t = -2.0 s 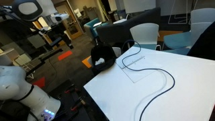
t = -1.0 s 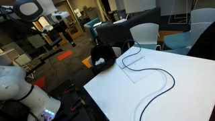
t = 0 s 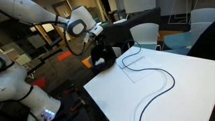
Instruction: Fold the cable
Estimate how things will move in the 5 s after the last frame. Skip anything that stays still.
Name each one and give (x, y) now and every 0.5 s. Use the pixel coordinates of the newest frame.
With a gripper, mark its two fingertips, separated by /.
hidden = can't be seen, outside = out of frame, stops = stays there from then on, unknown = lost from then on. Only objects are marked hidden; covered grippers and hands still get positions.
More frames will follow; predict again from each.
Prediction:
blue cable: (150, 76) (150, 76) (150, 76) (150, 76) (150, 76) (150, 76) (150, 75) (150, 73) (148, 68) (145, 63) (148, 65)
gripper: (107, 51)/(108, 44) (110, 55)/(111, 47) (114, 60)/(119, 53) (118, 63)/(124, 58) (119, 63)/(126, 58) (121, 64)/(127, 61) (124, 64)/(125, 63) (124, 59)/(124, 59) (120, 48)/(121, 47) (115, 43)/(116, 43) (111, 45)/(112, 44)

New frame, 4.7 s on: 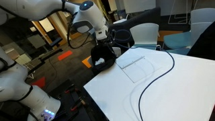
blue cable: (144, 62) (149, 67) (152, 70) (150, 69) (149, 62) (149, 51) (155, 38) (150, 35) (145, 40) (141, 52) (140, 64)
gripper: (114, 43)/(114, 42) (111, 47)/(112, 46) (110, 57)/(111, 56) (110, 59)/(110, 58) (109, 47)/(110, 47) (104, 30)/(105, 29) (97, 11)/(97, 10) (90, 1)/outside (98, 15)/(98, 14) (101, 34)/(101, 33) (104, 47)/(104, 47)

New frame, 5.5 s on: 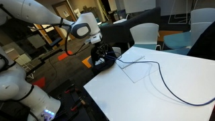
blue cable: (146, 72) (145, 75) (145, 75) (145, 76) (145, 76) (145, 76) (144, 75) (137, 70) (122, 64) (113, 61) (109, 62)
gripper: (106, 58)/(106, 57) (104, 63)/(108, 60) (109, 59)/(118, 52) (128, 61)/(139, 53) (140, 68)/(152, 62) (146, 76)/(160, 72) (151, 77)/(158, 76) (147, 65)/(148, 65) (128, 51)/(128, 50) (112, 49)/(112, 49) (99, 55)/(99, 55)

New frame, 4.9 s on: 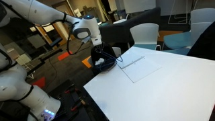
blue cable: (109, 62) (110, 63) (111, 65) (112, 66) (112, 66) (112, 66) (112, 67) (113, 66) (114, 66) (124, 65) (133, 67)
gripper: (102, 53)/(102, 53) (95, 62)/(95, 61) (101, 67)/(103, 65) (100, 67)/(104, 62) (101, 71)/(104, 64) (104, 77)/(107, 70) (104, 81)/(108, 75) (106, 79)/(108, 76) (107, 78)/(108, 77) (115, 73)/(116, 73) (123, 75)/(124, 74)

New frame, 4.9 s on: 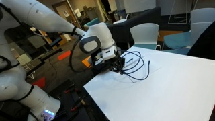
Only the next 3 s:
blue cable: (133, 66) (137, 73) (141, 80) stops
gripper: (122, 74)/(123, 73) (127, 82)/(128, 81) (126, 91)/(128, 89) (124, 88)/(132, 81) (115, 80)/(126, 72) (105, 72)/(115, 64) (101, 69)/(111, 60)

